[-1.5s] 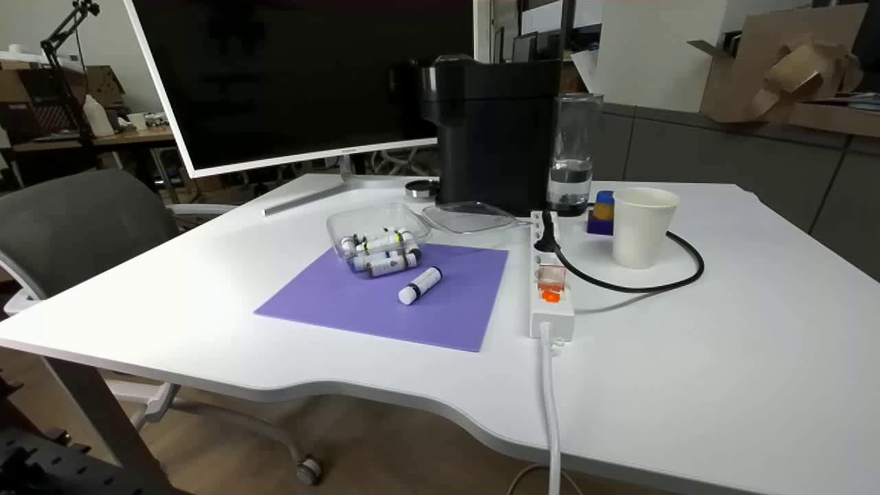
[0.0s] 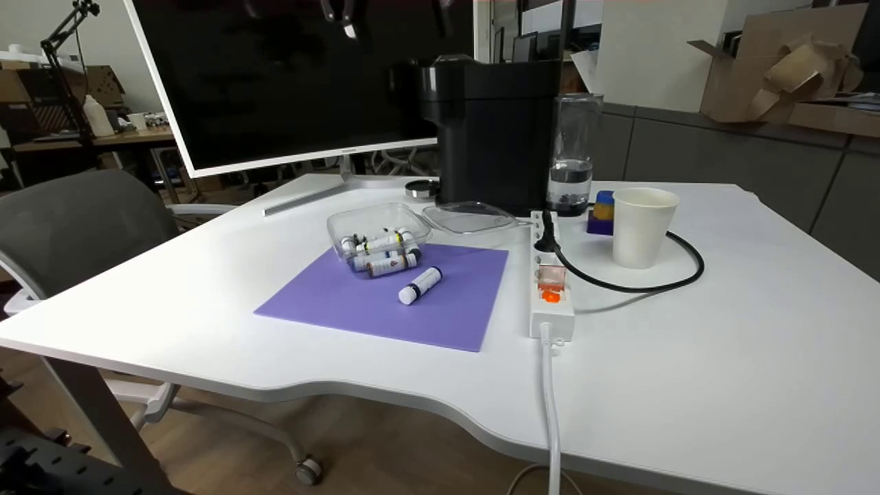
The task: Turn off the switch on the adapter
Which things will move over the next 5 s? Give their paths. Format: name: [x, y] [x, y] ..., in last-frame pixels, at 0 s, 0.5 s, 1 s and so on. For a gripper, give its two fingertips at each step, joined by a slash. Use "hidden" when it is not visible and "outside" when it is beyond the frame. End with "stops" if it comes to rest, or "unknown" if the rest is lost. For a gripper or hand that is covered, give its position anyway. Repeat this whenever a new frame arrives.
gripper: [445, 37]/[376, 59] [518, 111]/[438, 126] [523, 122]/[442, 137] [557, 148]/[474, 162] [578, 209]/[527, 213] [568, 242]/[563, 243] [553, 278]/[552, 278] [554, 293]/[554, 293] [547, 291]/[547, 291] [553, 293]/[552, 293] [558, 292]/[557, 292]

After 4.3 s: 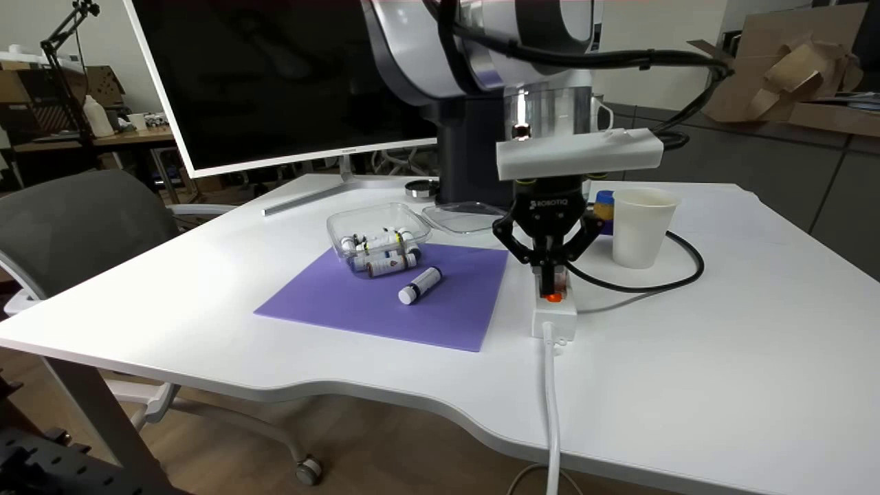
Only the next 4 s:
white power strip with orange switch: [551, 276] [557, 276] [558, 276] [559, 279] [570, 287] [575, 292] [568, 293] [558, 292] [549, 292]
black power cord with plug: [620, 260] [625, 260] [626, 260] [627, 262] [634, 267] [637, 269] [631, 269] [624, 268] [616, 267]
gripper: [549, 292]/[549, 292] [557, 292]/[557, 292] [558, 293]/[557, 293] [559, 296]/[559, 296] [570, 304]/[569, 304] [584, 308]/[583, 308] [540, 306]/[540, 306] [501, 232]/[497, 233] [494, 172]/[449, 185]

